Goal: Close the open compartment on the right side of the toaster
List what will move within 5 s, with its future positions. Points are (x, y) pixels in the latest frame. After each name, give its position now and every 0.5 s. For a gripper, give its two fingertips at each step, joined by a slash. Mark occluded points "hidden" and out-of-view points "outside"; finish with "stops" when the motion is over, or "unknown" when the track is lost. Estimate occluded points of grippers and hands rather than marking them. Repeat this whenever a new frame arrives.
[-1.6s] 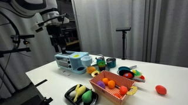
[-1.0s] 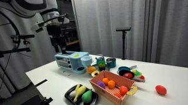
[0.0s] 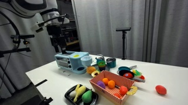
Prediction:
gripper: (64, 53)/(58, 52) (64, 53)/(58, 52) (64, 53)/(58, 52) (69, 51)/(63, 50) (74, 51)/(68, 50) (75, 51)/(68, 50) (85, 51)/(80, 50) (95, 54)/(89, 53) (99, 57)/(93, 56) stops

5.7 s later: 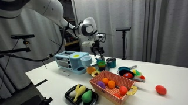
light blue swing-out filter compartment: (86, 61) (86, 61) (86, 61) (85, 61) (84, 61) (82, 62) (82, 62) (81, 62) (79, 62) (77, 62) (76, 61)
gripper: (102, 57)/(96, 56) (100, 60)/(94, 59) (99, 59)/(96, 59) (96, 60)/(96, 60) (91, 60)/(91, 60) (88, 60)/(88, 60) (93, 61)/(93, 61) (92, 63)/(92, 63) (85, 62)/(85, 62) (79, 61)/(79, 61) (77, 60)/(77, 60)

